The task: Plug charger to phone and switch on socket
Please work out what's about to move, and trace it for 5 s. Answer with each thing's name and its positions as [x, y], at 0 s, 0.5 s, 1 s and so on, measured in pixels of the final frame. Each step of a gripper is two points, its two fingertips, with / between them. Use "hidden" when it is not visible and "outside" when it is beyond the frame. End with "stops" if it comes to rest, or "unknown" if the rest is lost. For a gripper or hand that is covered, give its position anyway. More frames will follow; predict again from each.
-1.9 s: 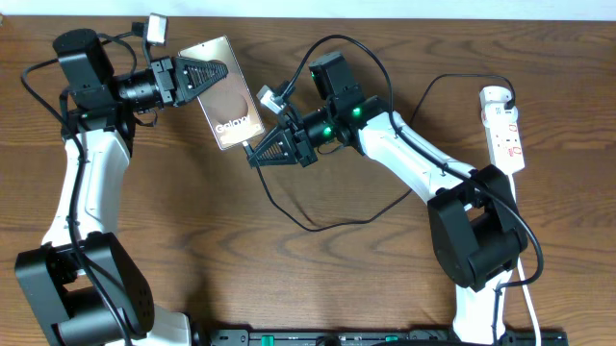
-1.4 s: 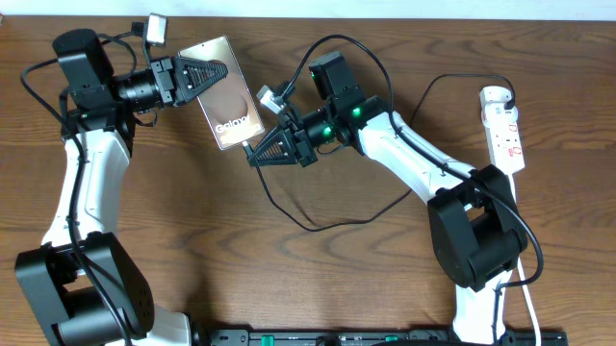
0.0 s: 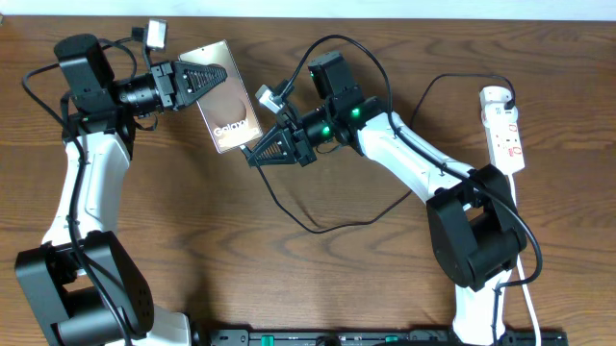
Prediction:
Galaxy phone: [220, 96] [219, 91] [218, 87] [215, 82] [213, 77] [213, 73] [217, 71] [225, 75] [214, 76] [194, 103] [195, 152]
robot's left gripper: [227, 74]/[227, 74] [225, 71]/[226, 71] [223, 64]/[223, 64] [220, 58]/[220, 58] [217, 55]/[217, 55] [216, 53]/[216, 53] [223, 52]/[224, 52] [226, 53]/[226, 53] [225, 59]/[225, 59] [175, 79]/[175, 79] [193, 139]/[193, 139]
robot's right gripper: [250, 159]/[250, 159] [249, 157]/[249, 157] [249, 150]/[249, 150] [247, 141]/[247, 141] [246, 135]/[246, 135] [250, 128]/[250, 128] [252, 126]/[252, 126] [253, 128]/[252, 120] [251, 126]/[250, 109] [256, 119]/[261, 107] [276, 119]/[296, 116]

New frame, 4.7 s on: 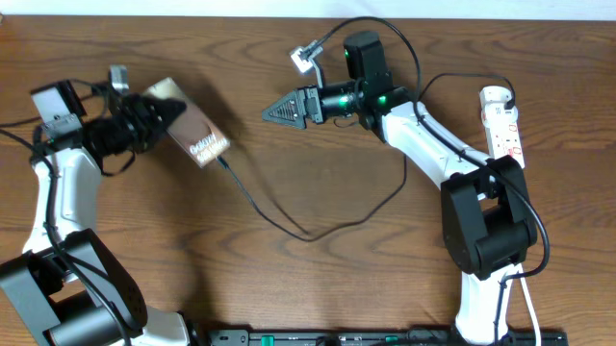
Galaxy phone: [187, 122] [200, 170] [209, 200] [213, 206] [219, 206] stops
black charger cable: [394, 193] [399, 210] [405, 214] [409, 215] [416, 215] stops
robot's left gripper: [184, 107]/[184, 106] [197, 161]/[198, 160] [201, 192]/[201, 191] [200, 201]/[205, 193] [201, 210]/[212, 189] [201, 229]/[215, 200] [173, 199]/[194, 170] [170, 144]/[206, 126] [185, 134]/[226, 119] stops
robot's right gripper: [266, 114]/[278, 109] [278, 120]/[301, 117] [281, 122]/[306, 118] [281, 122]/[306, 119] [281, 123]/[306, 119] [281, 123]/[307, 120] [286, 127]/[313, 124] [341, 110]/[382, 111] [498, 64]/[539, 82] [508, 86]/[539, 100] [493, 106]/[523, 120]

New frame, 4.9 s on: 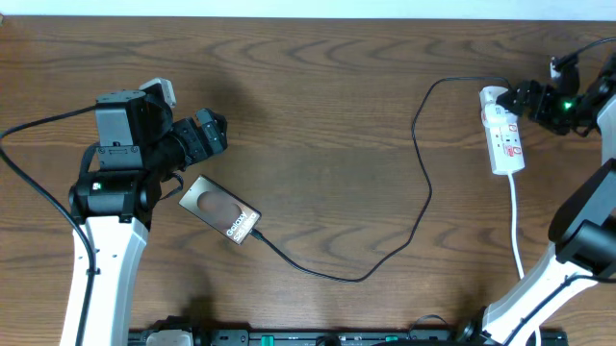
robot's right gripper: [498, 102]/[528, 116] [483, 111]/[515, 124] [477, 116]/[509, 129] [475, 116]/[509, 129] [476, 115]/[510, 128] [476, 115]/[509, 129] [476, 116]/[509, 129] [476, 116]/[509, 129] [484, 115]/[516, 131] stops

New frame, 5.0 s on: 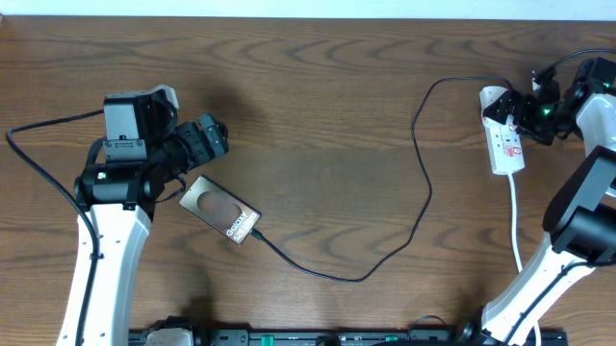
robot's left gripper: [186, 145]/[227, 128] [185, 145]/[227, 128] [186, 146]/[227, 128] [186, 146]/[227, 129] [186, 147]/[227, 130] [186, 149]/[227, 131] [186, 149]/[227, 131] [186, 149]/[227, 131] [179, 157]/[223, 140] [159, 169]/[206, 161] [149, 202]/[195, 191]
robot's right gripper: [486, 113]/[516, 129] [482, 111]/[513, 126] [478, 110]/[511, 124] [478, 111]/[511, 125] [476, 112]/[509, 126] [475, 113]/[509, 128] [532, 89]/[572, 116] [547, 81]/[589, 111] stops

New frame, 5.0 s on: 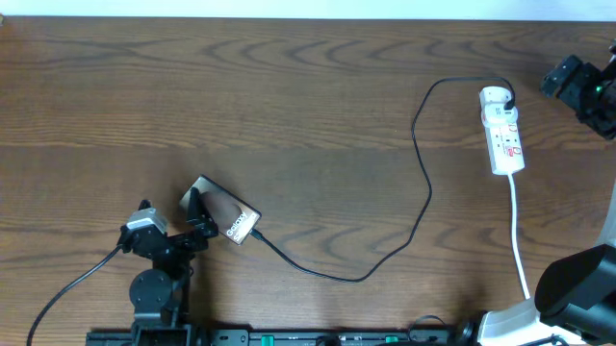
robot's right gripper: [547, 81]/[589, 112] [547, 81]/[589, 112] [547, 81]/[589, 112] [545, 80]/[587, 110] [448, 96]/[505, 84] [441, 178]/[497, 171] [442, 198]/[494, 196] stops

